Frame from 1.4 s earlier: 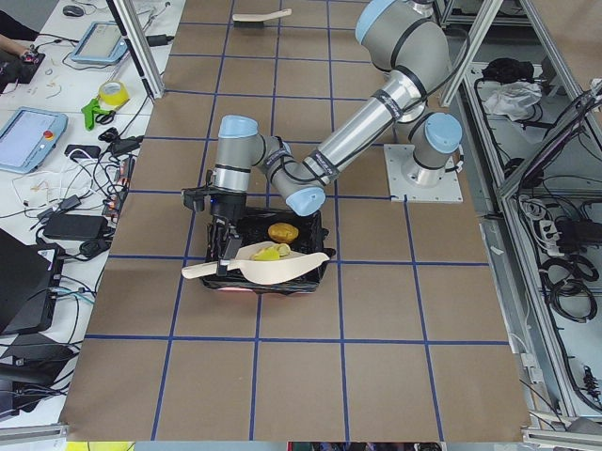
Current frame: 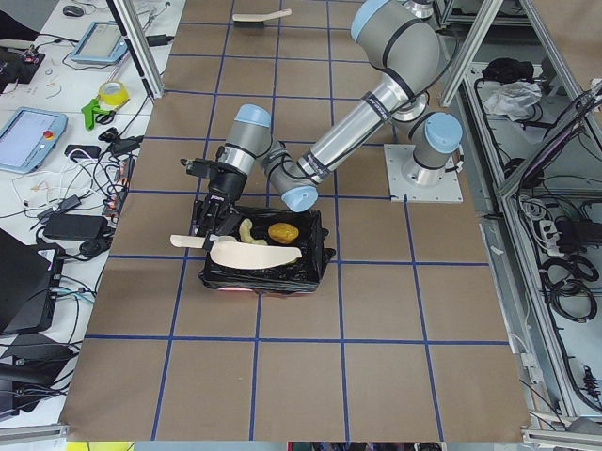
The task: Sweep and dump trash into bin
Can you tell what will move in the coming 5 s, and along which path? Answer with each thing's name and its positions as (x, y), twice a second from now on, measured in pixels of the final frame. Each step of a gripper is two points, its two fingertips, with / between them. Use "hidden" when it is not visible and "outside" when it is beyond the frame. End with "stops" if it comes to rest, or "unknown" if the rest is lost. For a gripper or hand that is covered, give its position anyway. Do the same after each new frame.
beige dustpan: (245, 252) (238, 226) (232, 201) (234, 173) (238, 144) (239, 136) (238, 137) (236, 140) (234, 142) stops
robot's left gripper: (205, 251)/(196, 247) (196, 240)/(188, 236) (192, 203)/(183, 197) (199, 168)/(190, 162) (214, 160)/(204, 156) (218, 155)/(210, 152) (222, 157)/(213, 154) (224, 161)/(215, 160) (228, 162)/(219, 161) stops

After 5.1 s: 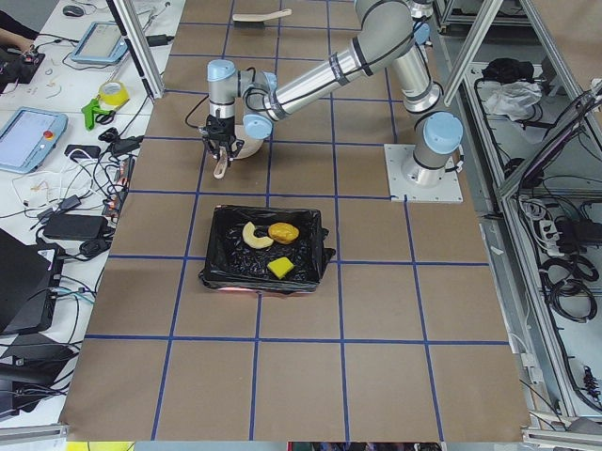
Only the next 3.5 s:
robot's left gripper: (229, 166)/(220, 165) (231, 162)/(214, 159) (227, 141)/(204, 130) (229, 118)/(214, 100) (246, 108)/(237, 89) (261, 104)/(254, 85) (268, 96)/(266, 77) (275, 83)/(275, 65)

